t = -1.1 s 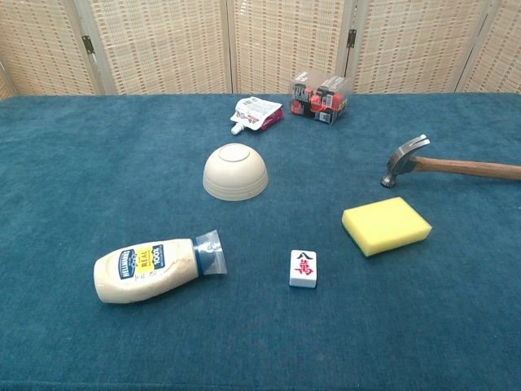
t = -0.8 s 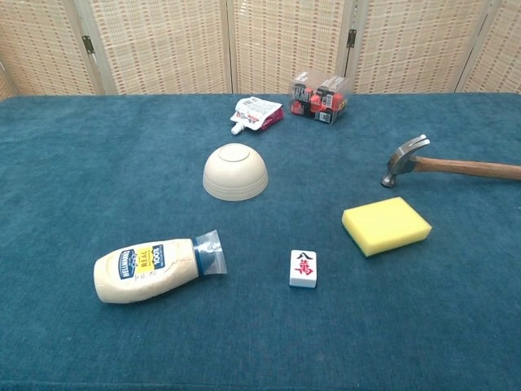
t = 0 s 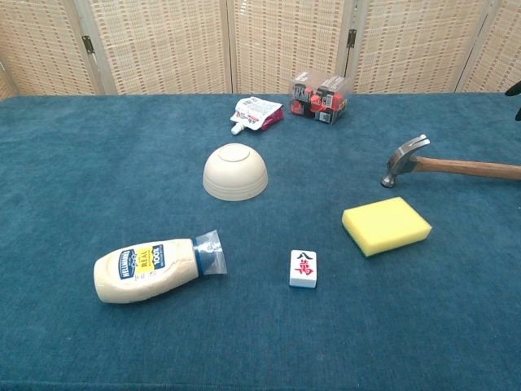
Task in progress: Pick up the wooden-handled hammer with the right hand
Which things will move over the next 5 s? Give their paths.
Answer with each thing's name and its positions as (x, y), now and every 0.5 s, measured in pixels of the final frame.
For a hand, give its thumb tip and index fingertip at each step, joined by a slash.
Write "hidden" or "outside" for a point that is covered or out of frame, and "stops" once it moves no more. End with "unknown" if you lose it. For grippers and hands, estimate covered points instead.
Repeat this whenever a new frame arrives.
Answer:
wooden-handled claw hammer: (454, 166) (454, 166) (454, 166) (454, 166) (454, 166) (454, 164) (453, 158) (457, 140) (462, 130) (458, 146) (443, 165)
right robot hand: (519, 135)/(506, 94) (473, 147)/(450, 115) (446, 161)/(431, 144) (436, 171)/(423, 155) (434, 173)/(424, 158) (434, 175)/(423, 165) (437, 173)/(424, 168) (448, 161)/(429, 152) (461, 157)/(434, 142) (465, 178)/(430, 161) (452, 197)/(416, 179)

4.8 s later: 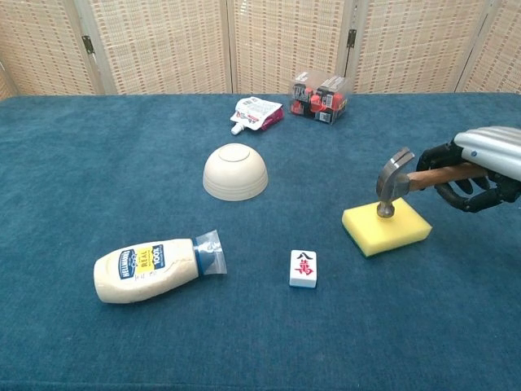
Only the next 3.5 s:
wooden-handled claw hammer: (448, 174) (437, 151) (435, 182) (443, 154) (430, 160) (419, 173) stops
right robot hand: (457, 205)/(422, 188) (446, 184)/(408, 166) (442, 214)/(407, 198) (443, 181)/(414, 167) (429, 163)/(410, 125) (428, 152)/(415, 94) outside outside

